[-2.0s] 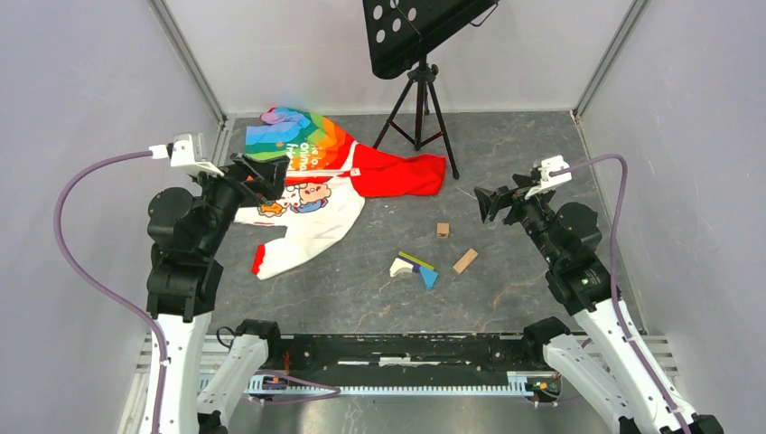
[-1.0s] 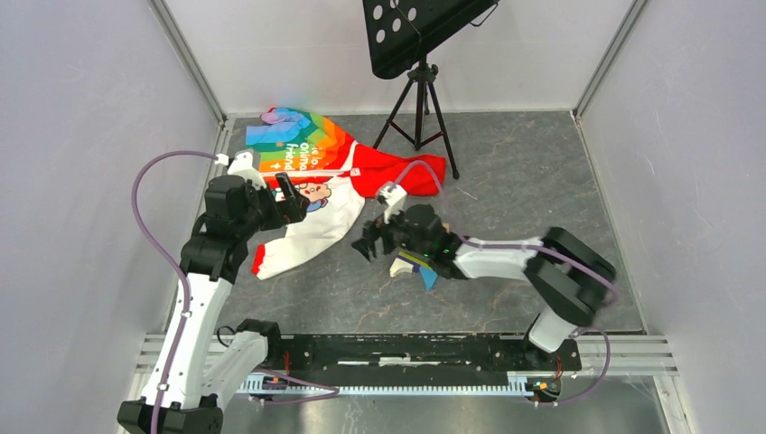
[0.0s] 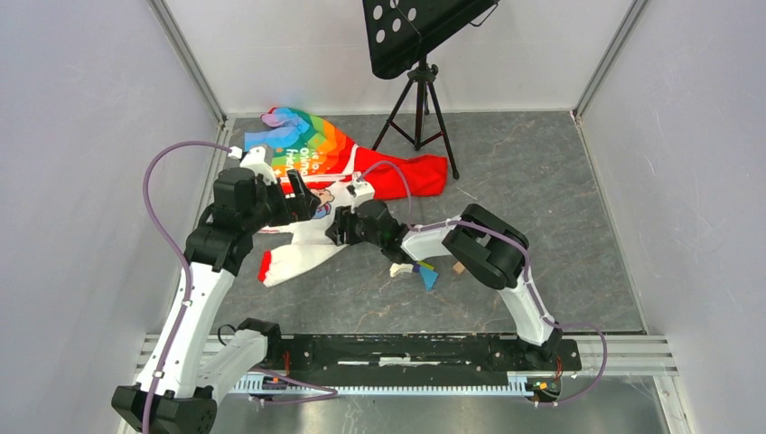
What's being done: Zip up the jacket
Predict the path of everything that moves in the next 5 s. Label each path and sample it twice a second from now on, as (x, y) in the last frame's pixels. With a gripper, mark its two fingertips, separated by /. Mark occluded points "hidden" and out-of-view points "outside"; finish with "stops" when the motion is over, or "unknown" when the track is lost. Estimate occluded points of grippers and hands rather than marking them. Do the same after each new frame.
rainbow, red and white jacket: (329, 189) (339, 208) stops
cream arch block: (401, 267) (404, 266) (411, 264) (415, 261) (415, 261) (415, 261) (415, 261) (415, 261) hidden hidden hidden
yellow-green stick: (416, 260) hidden (428, 264) (434, 264) (435, 266) (436, 266) (436, 266) (436, 266) (436, 266) hidden hidden
robot's left gripper: (287, 203)/(318, 199) (289, 204)/(320, 199) (292, 211)/(320, 200) (267, 238)/(287, 215) (267, 236)/(280, 222) (269, 238)/(275, 232) (267, 249)/(267, 249) (260, 256)/(278, 236) stops
robot's right gripper: (328, 232)/(342, 228) (352, 252)/(369, 246) (379, 236)/(401, 227) (364, 230)/(390, 212) (326, 262)/(335, 255) (332, 263)/(338, 259) (341, 257)/(345, 254) (341, 254)/(347, 249) (303, 266)/(318, 243) (292, 275)/(304, 249) (290, 266)/(295, 257)

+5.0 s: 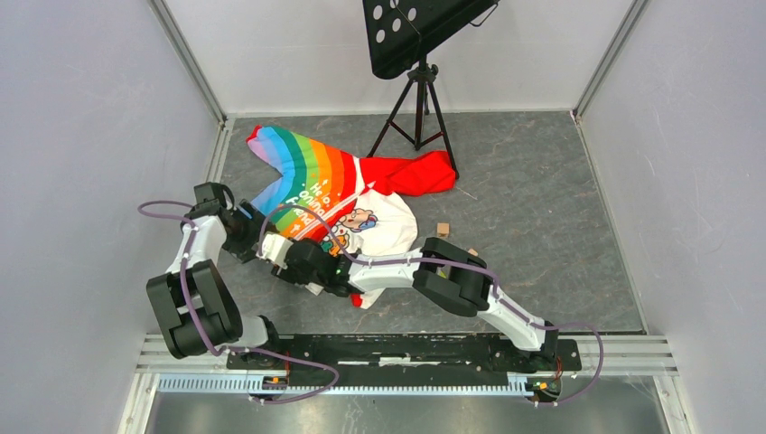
robot's left gripper: (260, 253)/(277, 231) (271, 252)/(286, 229) (278, 253)/(289, 229) (283, 254)/(289, 237) (288, 255)/(290, 249) (285, 245)/(285, 245) (318, 239)/(318, 239) (323, 228)/(323, 228) (328, 231)/(328, 231) (329, 231)/(329, 231) (319, 233)/(327, 220)
robot's right gripper: (290, 269)/(298, 254) (299, 256)/(299, 256) (309, 249)/(309, 249) (308, 250)/(308, 250) (308, 251)/(308, 251) (303, 263)/(308, 254) (328, 238)/(337, 235) (339, 238)/(344, 240) (333, 236)/(336, 240) stops

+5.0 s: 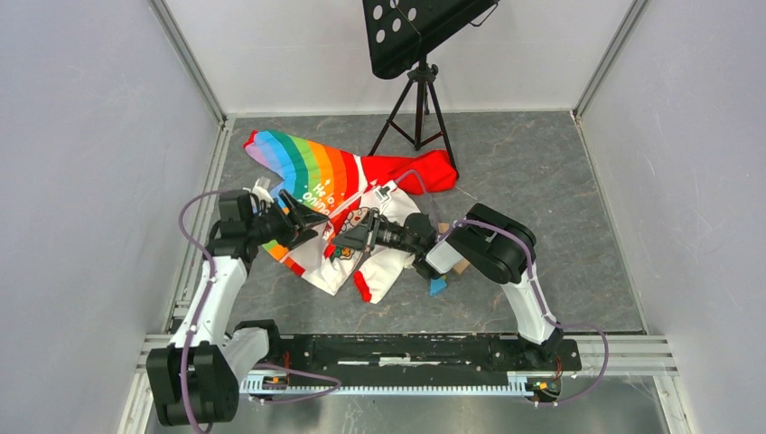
robot's left gripper: (317, 231)/(327, 217) (324, 239)/(336, 228) (329, 238)/(338, 228) (325, 236)/(337, 227) (327, 236)/(337, 226) (319, 235)/(334, 223) (324, 255)/(336, 233) (324, 236)/(332, 222) (309, 218)/(323, 206) (288, 230)/(300, 224) (279, 248)/(287, 248)
robot's right gripper: (331, 242)/(331, 242) (331, 251)/(331, 251) (331, 249)/(331, 249) (331, 250)/(331, 250) (331, 250)/(331, 250) (331, 251)/(331, 251) (332, 251)/(332, 251) (332, 249)/(332, 249) (332, 251)/(332, 251) (335, 254)/(335, 254) (337, 257)/(337, 257)

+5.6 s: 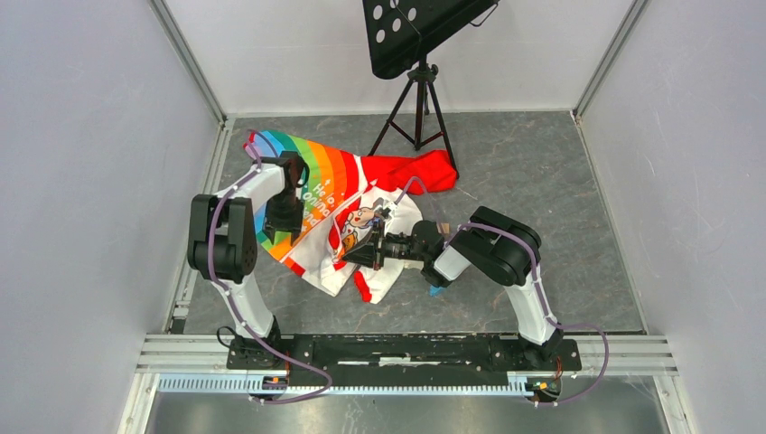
robot's left gripper: (274, 242)/(291, 243) (278, 244)/(297, 246) (280, 245)/(297, 247) (280, 242)/(289, 244) (286, 236)/(286, 236) (303, 227)/(305, 227) (293, 237)/(309, 237) (281, 242)/(295, 243) (283, 249)/(296, 250) (286, 249)/(297, 251) (290, 249)/(291, 250)

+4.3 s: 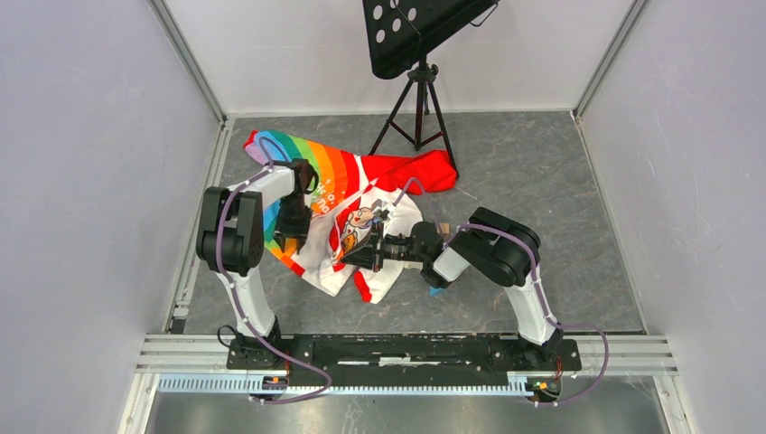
robot's left gripper: (284, 250)/(297, 252) (290, 250)/(293, 250) (290, 243)/(290, 243) (295, 235)/(297, 235) (305, 237)/(305, 237) (319, 238)/(319, 238) stops

